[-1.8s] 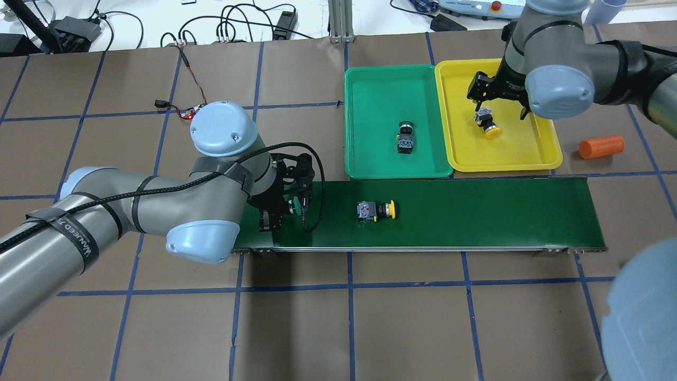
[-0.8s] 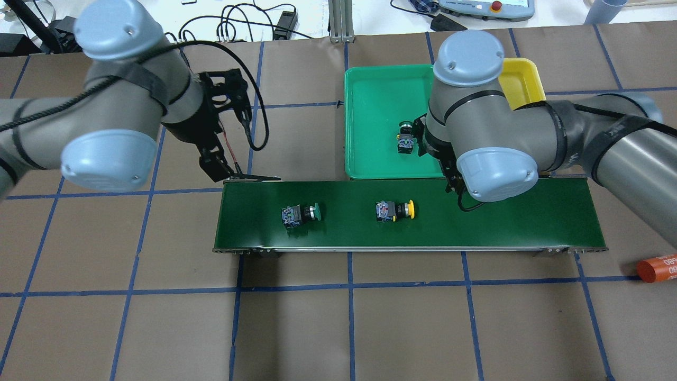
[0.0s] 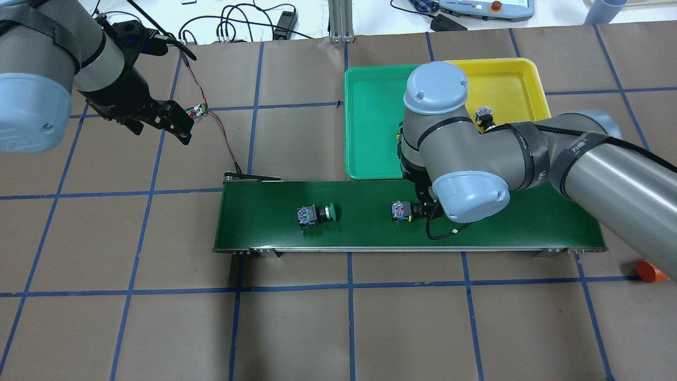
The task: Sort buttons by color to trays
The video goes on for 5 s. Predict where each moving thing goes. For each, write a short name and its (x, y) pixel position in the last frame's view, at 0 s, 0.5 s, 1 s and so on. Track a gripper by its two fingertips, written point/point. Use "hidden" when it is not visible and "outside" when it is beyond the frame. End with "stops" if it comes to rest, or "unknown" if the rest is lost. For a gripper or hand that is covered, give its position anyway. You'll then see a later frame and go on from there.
yellow push button: (410, 211) (419, 211) (428, 201) (436, 191) (467, 159) (493, 141) (493, 144) (493, 144) hidden hidden hidden
green push button: (316, 215) (325, 215) (332, 215) (338, 215) (350, 214) (363, 214) (373, 214) (381, 214) (391, 214) (404, 214) (413, 214)
robot's left gripper: (144, 132)/(188, 141) (162, 148)/(214, 142) (161, 142)/(215, 135) (152, 147)/(206, 139) (155, 149)/(208, 140) (150, 134)/(204, 124) (152, 132)/(206, 121) (152, 130)/(205, 119) (150, 126)/(203, 115) stops
robot's right gripper: (409, 176)/(426, 212) (410, 189)/(426, 224) (417, 199)/(426, 215) (434, 171)/(444, 185) (475, 136)/(486, 148) (485, 131)/(497, 144) (485, 117)/(511, 145) (458, 133)/(486, 163) (421, 159)/(442, 194) (410, 179)/(428, 214) (407, 189)/(425, 223)

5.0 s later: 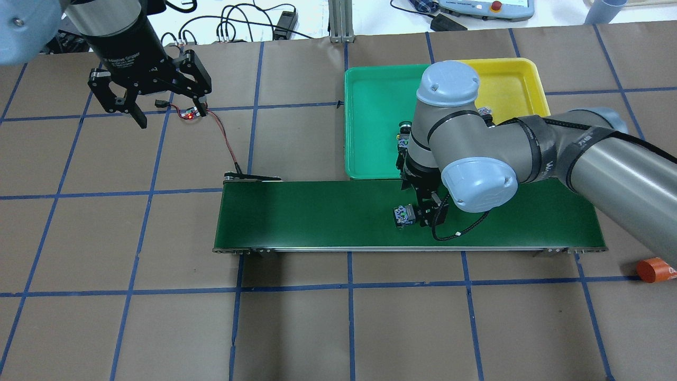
green push button: (413, 214) (421, 214) (423, 185) (424, 159) (425, 151) (425, 144) (426, 152) stops
robot's left gripper: (148, 125)/(202, 114) (148, 123)/(201, 111) (149, 123)/(202, 111) (150, 121)/(202, 110) (150, 120)/(202, 109) (150, 123)/(202, 112) (149, 130)/(202, 122) (144, 126)/(197, 123) (138, 125)/(189, 122) (136, 126)/(188, 122) (133, 123)/(185, 119)
robot's right gripper: (407, 189)/(425, 222) (407, 196)/(423, 225) (413, 194)/(422, 209) (415, 146)/(425, 159) (413, 138)/(425, 148) (412, 144)/(426, 151) (405, 135)/(432, 148) (409, 123)/(444, 138) (439, 121)/(486, 128) (470, 153)/(529, 148) (490, 174)/(553, 170)

